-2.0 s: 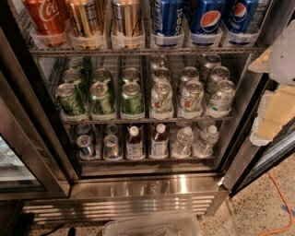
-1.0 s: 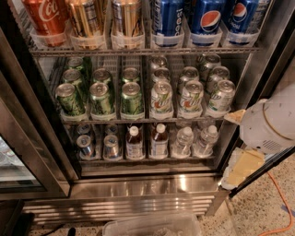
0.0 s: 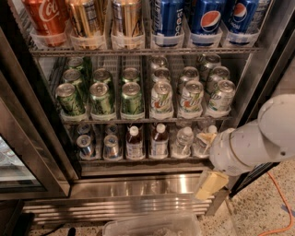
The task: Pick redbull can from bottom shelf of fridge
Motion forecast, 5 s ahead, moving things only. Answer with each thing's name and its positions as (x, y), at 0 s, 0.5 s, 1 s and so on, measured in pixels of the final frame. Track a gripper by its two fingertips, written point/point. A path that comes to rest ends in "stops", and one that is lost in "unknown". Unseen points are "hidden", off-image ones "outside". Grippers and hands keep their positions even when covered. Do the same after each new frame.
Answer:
robot gripper: (197, 136)/(195, 197) (187, 141)/(184, 202) (181, 144)/(180, 206) (168, 148)/(168, 211) (154, 153)/(155, 216) (139, 154)/(139, 218) (133, 156)/(130, 219) (150, 150)/(135, 212) (157, 145)/(129, 199) (158, 142)/(128, 196) (152, 142)/(119, 192)

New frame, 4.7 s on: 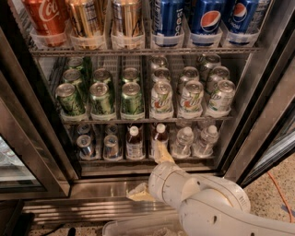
robot gripper: (158, 141)/(127, 195) (150, 142)/(115, 191) (145, 143)/(109, 190) (143, 145)/(105, 190) (141, 147)/(102, 190) (142, 150)/(99, 190) (142, 152)/(97, 188) (138, 154)/(92, 189) (130, 153)/(86, 189) (128, 152)/(83, 188) (128, 151)/(81, 186)

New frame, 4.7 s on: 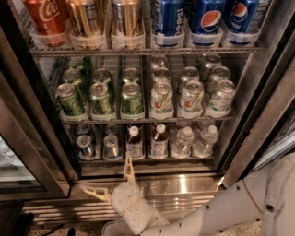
robot gripper: (128, 152)/(82, 187) (128, 151)/(81, 186) (128, 152)/(81, 183) (129, 153)/(81, 178) (130, 154)/(81, 173) (130, 154)/(81, 172) (131, 155)/(81, 171) (130, 154)/(82, 169) (129, 151)/(85, 166) (127, 149)/(88, 163) (126, 147)/(92, 160)

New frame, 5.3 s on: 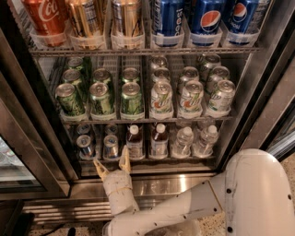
Red Bull can: (112, 147) (112, 147) (112, 147) (112, 147) (112, 147) (112, 147) (112, 147) (112, 147) (110, 148) (107, 148) (105, 148)
robot gripper: (126, 146)/(94, 159) (123, 145)/(96, 156) (122, 144)/(97, 153) (121, 143)/(98, 151) (121, 142)/(99, 149) (121, 140)/(101, 147) (120, 141)/(102, 147) (120, 141)/(103, 147) (118, 142)/(100, 148) (115, 141)/(97, 148) (113, 140)/(95, 148)

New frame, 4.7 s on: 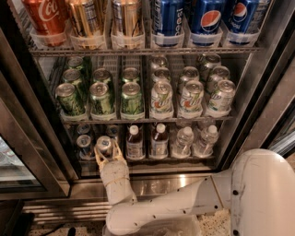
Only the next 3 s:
Red Bull can: (106, 148) (105, 148) (106, 155) (107, 165) (111, 171) (114, 174) (116, 178)
Red Bull can: (113, 136) (113, 137) (114, 140) (114, 144) stops
robot gripper: (114, 140)/(95, 147) (112, 140)/(94, 148) (113, 146)/(95, 156) (115, 156)/(96, 167) (118, 161)/(99, 174) (121, 164)/(103, 179) (123, 168)/(105, 185)

